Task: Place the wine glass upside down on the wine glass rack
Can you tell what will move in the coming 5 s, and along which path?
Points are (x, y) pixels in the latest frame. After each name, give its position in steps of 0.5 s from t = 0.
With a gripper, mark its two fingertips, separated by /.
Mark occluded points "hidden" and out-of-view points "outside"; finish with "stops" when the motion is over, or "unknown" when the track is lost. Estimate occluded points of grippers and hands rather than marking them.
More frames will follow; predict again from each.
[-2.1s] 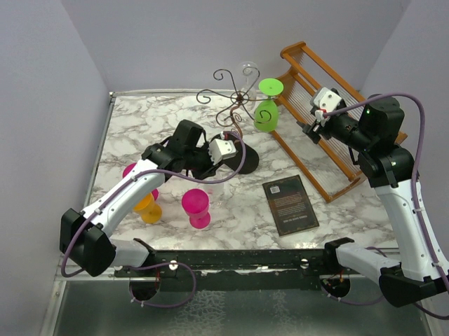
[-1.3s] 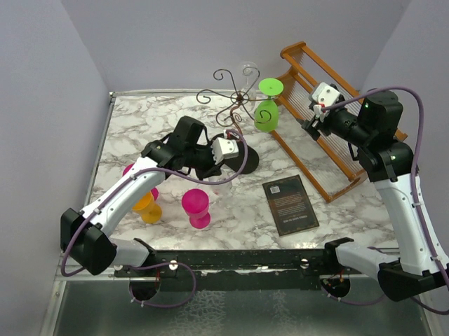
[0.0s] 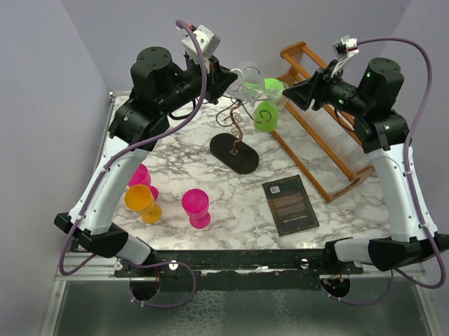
clear wine glass: (254, 89) (254, 87) (254, 87) (256, 87) (264, 95) (278, 127) (278, 130) (278, 134) (274, 131) (267, 127) (260, 126)
robot's left gripper: (235, 73)/(237, 74) (234, 71)/(236, 72) (235, 71)/(237, 73) (228, 71)/(240, 80) (182, 56)/(214, 74) (169, 63)/(203, 82) (170, 63)/(203, 82) (167, 62)/(201, 81) (166, 61)/(200, 80) stops
robot's right gripper: (284, 91)/(292, 86) (281, 95)/(286, 93) (281, 93)/(282, 93) (289, 89)/(290, 89) (303, 81)/(304, 80) (312, 102)/(313, 101) (307, 111)/(307, 110) (293, 106)/(293, 104) (283, 102)/(283, 100) (272, 97)/(272, 95) (261, 98)/(261, 97)

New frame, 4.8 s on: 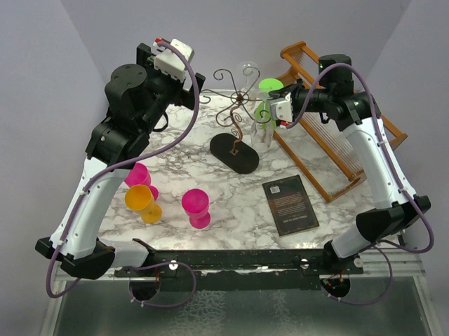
clear wine glass: (262, 125) (257, 128) (257, 132) (258, 136) (260, 138) (263, 141) (265, 140) (265, 138) (264, 136) stops
robot's left gripper: (165, 60)/(199, 79) (164, 60)/(198, 78) (164, 60)/(198, 78) (163, 59)/(197, 77) (163, 59)/(197, 77) (163, 59)/(197, 77) (163, 59)/(197, 77) (163, 60)/(196, 79) (163, 67)/(195, 86) (161, 89)/(190, 108) (141, 109)/(170, 125)
robot's right gripper: (268, 96)/(268, 95) (260, 99)/(260, 97) (260, 100)/(260, 99) (263, 105)/(263, 103) (265, 108)/(264, 106) (268, 113)/(268, 111) (270, 114)/(270, 112) (270, 116)/(270, 113) (272, 119)/(271, 112) (280, 125)/(279, 108) (292, 125)/(304, 100)

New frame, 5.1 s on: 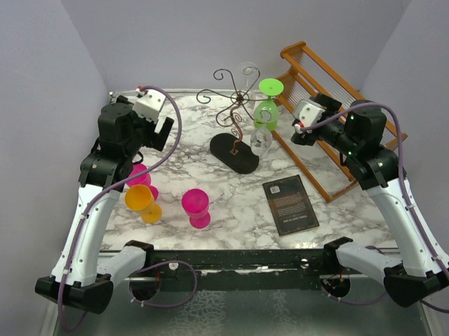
pink wine glass: (140, 181) (140, 181) (140, 181) (140, 181) (142, 175) (141, 126) (142, 70) (189, 54) (210, 60) (216, 63) (227, 65)
robot's left gripper: (134, 115)/(164, 129) (118, 144)/(146, 151) (118, 164)/(139, 170) (126, 170)/(133, 172) (132, 167)/(132, 167) (127, 124)/(128, 124) (121, 65)/(121, 65) (171, 46)/(172, 47) (188, 55)/(189, 55) (193, 58)/(194, 58) (197, 62)/(197, 62)
robot's right gripper: (295, 123)/(310, 98) (295, 121)/(317, 96) (296, 125)/(319, 101) (295, 126)/(318, 102) (298, 125)/(321, 102) (306, 115)/(332, 94) (304, 84)/(331, 62) (261, 79)/(282, 56) (250, 70)/(266, 59) (247, 71)/(256, 66) (253, 67)/(254, 66)

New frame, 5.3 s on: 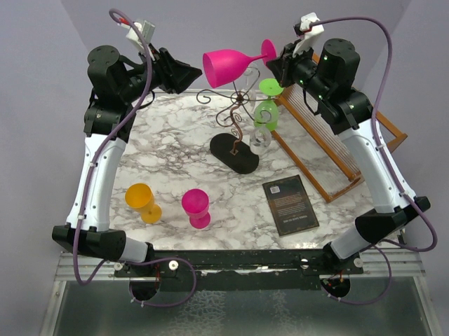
pink wine glass: (234, 65) (249, 82) (241, 127) (235, 144) (231, 140) (224, 139) (219, 138) (217, 143) (224, 146) (227, 145) (225, 141)
robot's left gripper: (190, 65)/(201, 69) (151, 64)/(180, 75) (139, 64)/(171, 74) (138, 64)/(170, 74) (138, 64)/(170, 74) (138, 64)/(170, 74) (139, 65)/(170, 75) (139, 66)/(170, 76) (139, 66)/(170, 76) (139, 68)/(169, 78) (137, 76)/(167, 88)
robot's right gripper: (268, 62)/(269, 61) (288, 63)/(289, 62) (255, 115)/(256, 114) (250, 117)/(250, 115) (242, 113)/(242, 112) (236, 111)/(236, 110) (229, 112)/(229, 110) (228, 116)/(228, 115) (235, 119)/(236, 118) (238, 121)/(238, 118) (239, 124)/(239, 119)

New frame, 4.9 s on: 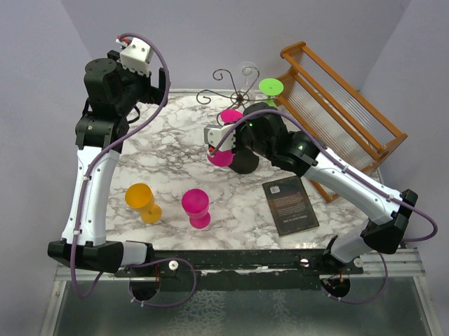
pink wine glass: (196, 208) (196, 208) (196, 208) (196, 208) (196, 207) (185, 181) (156, 121) (162, 71) (207, 69) (218, 74) (223, 77)
robot's left gripper: (138, 71)/(169, 82) (138, 91)/(167, 105) (154, 130)/(175, 146) (188, 172)/(196, 191) (196, 190)/(197, 194) (185, 170)/(185, 171) (139, 109)/(139, 109) (145, 61)/(146, 62) (185, 59)/(185, 59) (194, 63)/(194, 64) (196, 64)/(196, 65)
robot's right gripper: (239, 124)/(239, 120) (241, 125)/(241, 118) (249, 127)/(250, 115) (259, 124)/(263, 110) (266, 120)/(270, 105) (270, 107)/(280, 90) (267, 87)/(281, 72) (256, 84)/(270, 72) (248, 88)/(259, 78) (245, 87)/(250, 82) (250, 78)/(251, 78)

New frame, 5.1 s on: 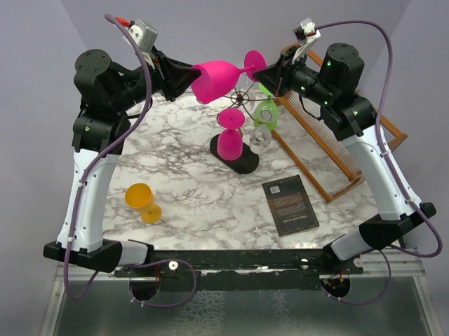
pink wine glass: (224, 78) (231, 71) (230, 59) (210, 51) (202, 70) (199, 92) (206, 94) (212, 92) (217, 89) (217, 94) (216, 98)
robot's left gripper: (196, 67)/(200, 70) (171, 65)/(193, 78) (126, 65)/(160, 78) (114, 80)/(147, 89) stops
robot's right gripper: (253, 74)/(254, 73) (266, 64)/(267, 63) (269, 38)/(270, 37) (237, 32)/(238, 31) (216, 50)/(217, 49) (215, 74)/(216, 73) (222, 72)/(223, 71) (230, 69)/(230, 68) (231, 67)/(231, 65) (231, 74)/(231, 73) (229, 78)/(230, 76)

